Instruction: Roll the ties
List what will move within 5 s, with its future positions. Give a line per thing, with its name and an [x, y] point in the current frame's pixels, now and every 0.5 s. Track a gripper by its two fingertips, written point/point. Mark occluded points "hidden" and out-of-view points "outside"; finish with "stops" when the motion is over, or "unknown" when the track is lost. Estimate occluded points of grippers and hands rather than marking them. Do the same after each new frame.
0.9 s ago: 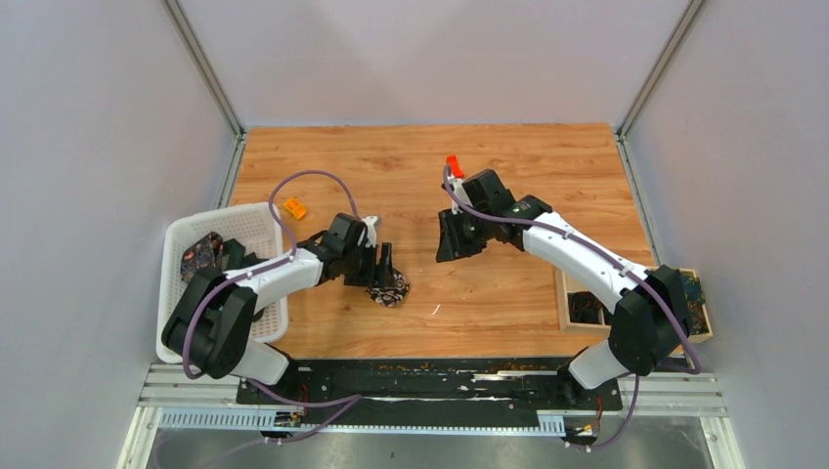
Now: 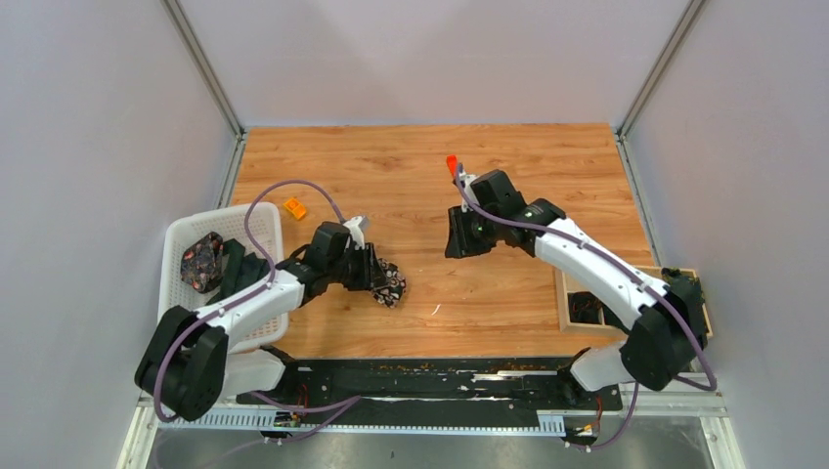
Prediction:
black floral rolled tie: [387, 285] [413, 254] [437, 228] [439, 215] [440, 213] [438, 218] [437, 221] [452, 219] [472, 216] [515, 219] [580, 246]
robot's left gripper: [381, 282]/[388, 282] [409, 254]/[415, 255] [433, 230]/[438, 231] [433, 217]/[436, 218] [433, 215]/[435, 216] [433, 220]/[435, 221] [433, 222]/[435, 223] [432, 224]/[435, 225] [414, 225]/[428, 230] [346, 246]/[376, 256] [321, 264]/[355, 276]
robot's right gripper: [447, 254]/[456, 252] [491, 221]/[517, 217] [453, 249]/[480, 242] [446, 242]/[462, 233] [438, 239]/[451, 231] [436, 236]/[446, 228] [438, 231]/[443, 226] [439, 228]/[440, 227] [445, 225]/[447, 224] [516, 223]/[521, 224] [580, 248]/[585, 251]

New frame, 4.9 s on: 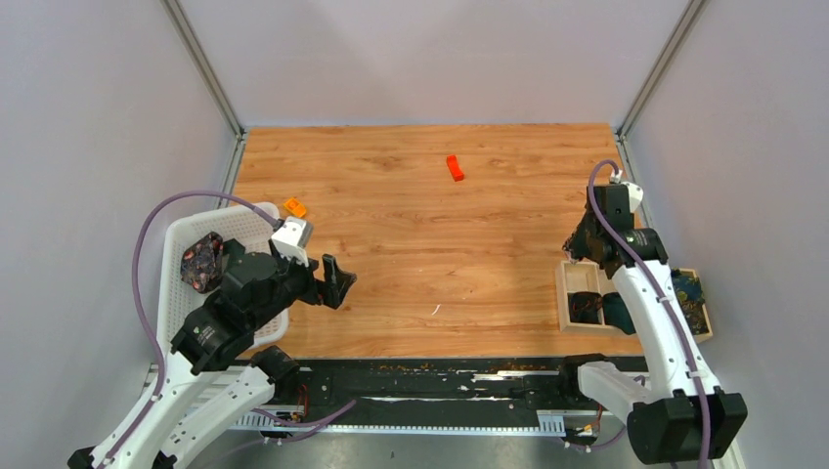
black floral rolled tie: [579, 244] [584, 262] [588, 271] [587, 272] hidden hidden hidden [583, 269] stops
robot's right gripper: [578, 244]/[584, 247] [587, 267]/[593, 270] [591, 269]/[596, 271] [588, 272]/[594, 274] [579, 274]/[588, 279] [569, 277]/[585, 286] [559, 263]/[583, 277] [577, 240]/[594, 250] [602, 241]/[605, 243] [585, 261]/[586, 262] [581, 208]/[606, 223]

